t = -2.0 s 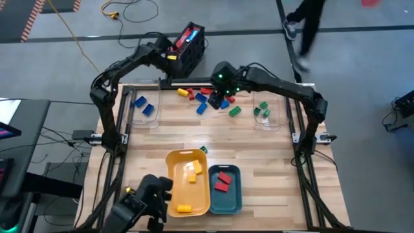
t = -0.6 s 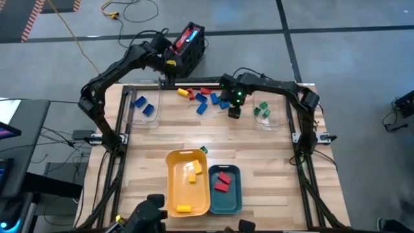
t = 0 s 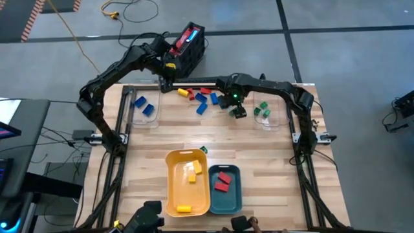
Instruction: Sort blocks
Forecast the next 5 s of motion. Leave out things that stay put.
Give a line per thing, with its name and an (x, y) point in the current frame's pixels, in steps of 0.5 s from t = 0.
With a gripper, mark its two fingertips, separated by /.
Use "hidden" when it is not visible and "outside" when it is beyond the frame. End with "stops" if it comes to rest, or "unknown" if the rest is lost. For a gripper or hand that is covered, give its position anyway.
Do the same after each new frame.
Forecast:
long green block: (234, 111) (234, 111) (234, 111) (232, 111) hidden hidden (210, 83) (212, 58) (209, 57) (208, 60) (208, 61)
robot's left gripper: (178, 78)/(179, 82) (176, 80)/(176, 83) (176, 80)/(176, 83) (176, 80)/(176, 84) (176, 81)/(176, 85) (175, 83)/(175, 87) (191, 80)/(191, 84) (212, 61)/(212, 69) (214, 61)/(215, 74) (213, 62)/(213, 71) (213, 64)/(213, 71)
robot's right gripper: (237, 112)/(234, 101) (239, 115)/(234, 104) (236, 114)/(232, 104) (236, 119)/(233, 110) (236, 116)/(233, 109) (231, 111)/(231, 108) (209, 88)/(210, 84) (211, 57)/(212, 53) (204, 64)/(205, 59) (205, 67)/(206, 63) (205, 69)/(209, 58)

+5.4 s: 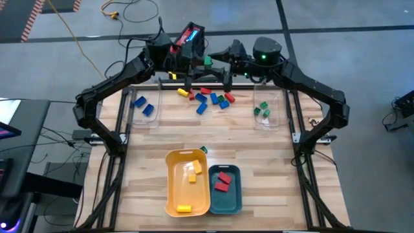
long green block: (208, 61) (210, 63) (214, 62) (234, 68) (257, 94) (265, 113) (262, 120) stops
small green block: (266, 113) (266, 113) (266, 113) (266, 113) (266, 113) (268, 112) (276, 112) stops
robot's left gripper: (213, 65)/(213, 71) (215, 68)/(215, 75) (214, 64)/(214, 74) (202, 62)/(204, 74) (198, 64)/(200, 76) (198, 64)/(201, 76) (195, 66)/(198, 78) stops
robot's right gripper: (205, 69)/(208, 57) (201, 71)/(204, 60) (203, 69)/(204, 63) (232, 67)/(235, 63) (253, 98)/(257, 96) (260, 107)/(266, 105) (258, 104)/(265, 102) (232, 93)/(238, 89) (231, 99)/(237, 95) (228, 105)/(233, 100) (232, 112)/(237, 107)

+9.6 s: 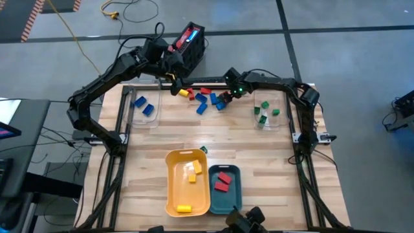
red block: (228, 96) (229, 97) (230, 97) (230, 96) (231, 96) (231, 96) (231, 96) (230, 96) (230, 96) (222, 97) (212, 97)
robot's left gripper: (190, 72)/(193, 83) (190, 72)/(193, 83) (189, 69)/(192, 81) (188, 71)/(190, 83) (187, 71)/(190, 82) (187, 70)/(190, 82) (187, 70)/(190, 82) (188, 70)/(190, 82) (187, 74)/(189, 86) (193, 93)/(193, 103) (199, 89)/(200, 97)
robot's right gripper: (226, 99)/(234, 95) (224, 101)/(232, 97) (227, 100)/(235, 96) (225, 96)/(233, 93) (225, 92)/(234, 89) (227, 99)/(236, 95) (228, 98)/(235, 95) (231, 98)/(233, 97) (231, 102)/(233, 101) (222, 99)/(224, 97) (210, 102)/(212, 100)

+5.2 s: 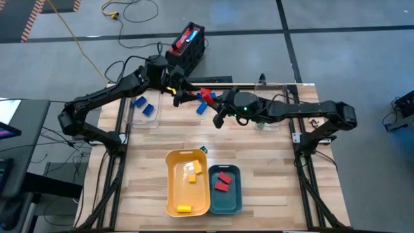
red block: (208, 97) (205, 97) (202, 97) (194, 94) (183, 96) (168, 107) hidden hidden hidden hidden (215, 178)
robot's left gripper: (199, 90)/(200, 98) (205, 93)/(206, 103) (206, 94)/(207, 101) (206, 94)/(206, 98) (173, 95)/(175, 98) (157, 103)/(161, 105) (180, 122)/(181, 126) (212, 142)/(212, 146) (218, 174)/(217, 179) (221, 177)/(221, 182) (222, 177)/(220, 183)
robot's right gripper: (208, 103)/(210, 101) (204, 103)/(206, 100) (203, 104)/(204, 101) (203, 105)/(207, 98) (213, 101)/(220, 90) (208, 107)/(214, 96) (218, 100)/(225, 90) (228, 95)/(236, 87) (230, 107)/(239, 100) (229, 115)/(238, 108) (243, 101)/(254, 96)

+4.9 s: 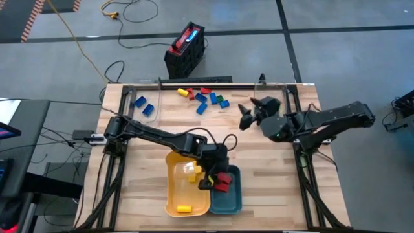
robot's left gripper: (222, 178)/(220, 184) (222, 175)/(218, 185) (214, 143)/(211, 153) (187, 108)/(189, 116) (179, 93)/(183, 99) (180, 87)/(184, 92) (181, 87)/(184, 92) (182, 84)/(185, 90) (176, 87)/(179, 93) (173, 93)/(176, 100) (173, 93)/(176, 100)
robot's right gripper: (239, 104)/(251, 99) (247, 98)/(259, 93) (249, 103)/(260, 99) (235, 100)/(245, 93) (225, 97)/(233, 91) (220, 105)/(226, 97) (227, 111)/(229, 101) (228, 109)/(228, 99) (222, 108)/(223, 98) stops

